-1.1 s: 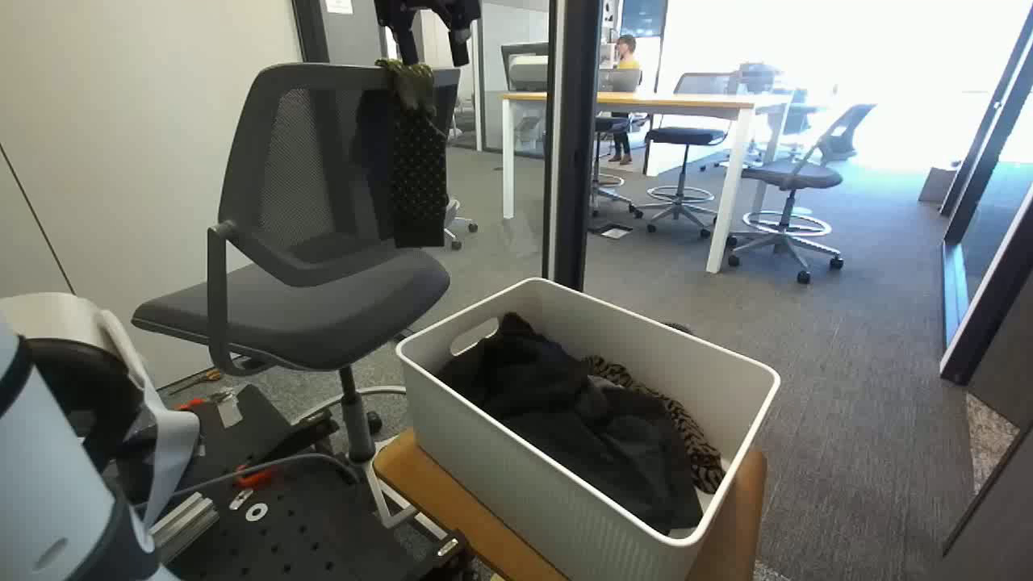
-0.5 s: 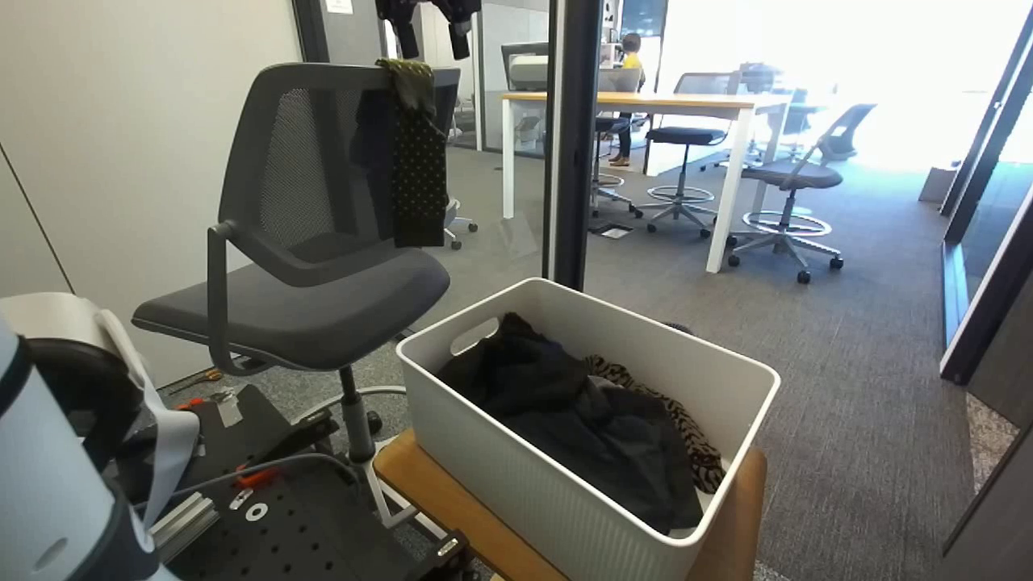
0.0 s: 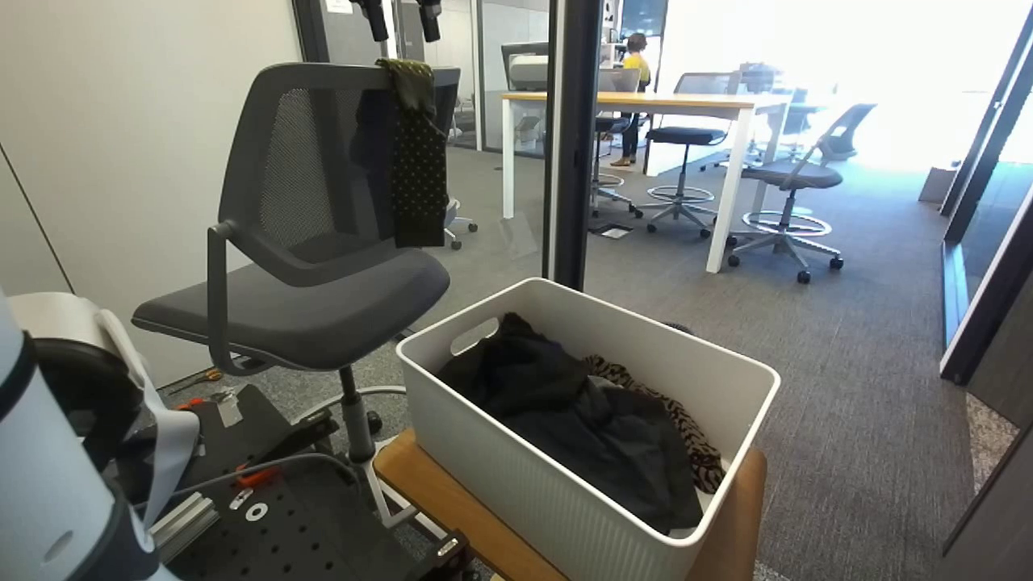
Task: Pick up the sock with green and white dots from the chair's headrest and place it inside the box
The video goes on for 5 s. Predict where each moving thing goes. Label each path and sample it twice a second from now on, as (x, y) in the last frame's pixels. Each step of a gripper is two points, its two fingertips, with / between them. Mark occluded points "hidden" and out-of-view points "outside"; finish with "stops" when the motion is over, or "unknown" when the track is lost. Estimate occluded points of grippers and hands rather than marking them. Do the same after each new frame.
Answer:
dark green dotted sock: (415, 153) (415, 153) (415, 153) (415, 155) (415, 157) (415, 158) (417, 159) (421, 156) (479, 128) (605, 114) (678, 164)
gripper: (433, 39)/(385, 40) (387, 34)/(340, 34) (406, 68)/(361, 66) (437, 76)/(392, 84) (439, 63)/(395, 79) (439, 50)/(396, 71) (419, 60)/(397, 70) (408, 59)/(403, 61) (475, 36)/(471, 38) outside outside

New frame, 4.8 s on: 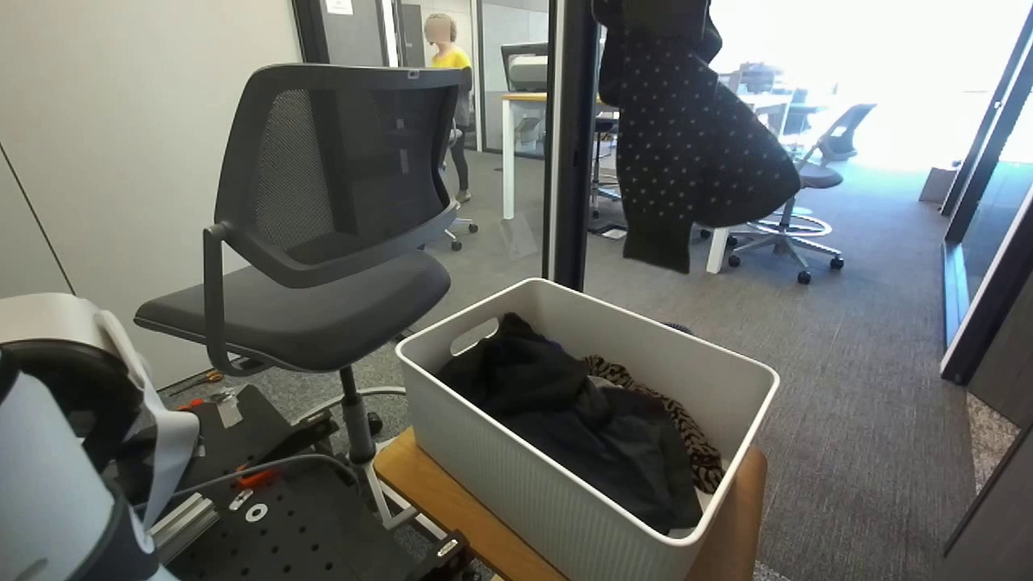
dark green dotted sock: (686, 129) (666, 216) (644, 302) (635, 350) (630, 397) (626, 473) stops
gripper: outside (674, 53)/(670, 53) (679, 161)/(676, 159) (671, 260)/(668, 256) (662, 321)/(659, 316) (663, 349)/(652, 329) (692, 325)/(662, 283) (700, 158)/(658, 128) (609, 12)/outside (468, 91)/(416, 57) (419, 106)/(375, 79)

